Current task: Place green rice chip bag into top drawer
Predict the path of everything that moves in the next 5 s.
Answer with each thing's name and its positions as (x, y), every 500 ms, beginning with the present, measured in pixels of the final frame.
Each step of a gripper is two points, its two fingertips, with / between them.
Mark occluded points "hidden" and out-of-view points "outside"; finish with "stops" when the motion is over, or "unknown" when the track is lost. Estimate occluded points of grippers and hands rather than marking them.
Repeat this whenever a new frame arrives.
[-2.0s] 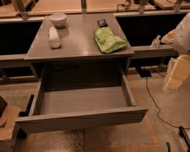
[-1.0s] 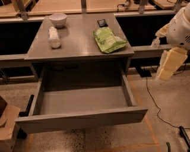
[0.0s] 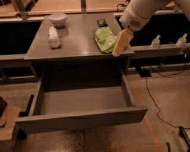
robot gripper with yellow fingers: (115, 55)/(121, 20) (108, 52)/(115, 21) (104, 52)/(112, 23) (100, 51)/(109, 26) (100, 51)/(109, 29) (100, 52)/(109, 31) (99, 52)/(109, 31) (100, 51)/(108, 33) (100, 50)/(107, 36) (101, 49)/(106, 39) (101, 48)/(105, 41)

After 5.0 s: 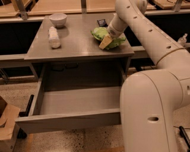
green rice chip bag: (108, 38) (108, 38) (109, 38) (111, 40) (114, 44) (114, 51) (115, 59) (114, 65) (115, 72) (116, 79) (116, 88)
robot gripper with yellow fingers: (101, 48)/(105, 41) (102, 47)/(105, 41) (102, 47)/(105, 41) (103, 49)/(107, 43) (107, 53)/(110, 47) (109, 60)/(112, 54) (109, 70)/(113, 64) (109, 77)/(112, 71) (110, 82)/(114, 76) (112, 87)/(115, 81) (113, 95)/(115, 88)

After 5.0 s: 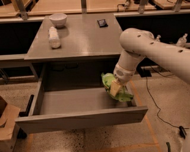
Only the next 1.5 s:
green rice chip bag: (116, 88) (112, 92) (111, 94) (110, 96)
robot gripper with yellow fingers: (113, 95)/(115, 88) (109, 98)/(112, 92) (105, 100)/(111, 91) (101, 102)/(112, 87)

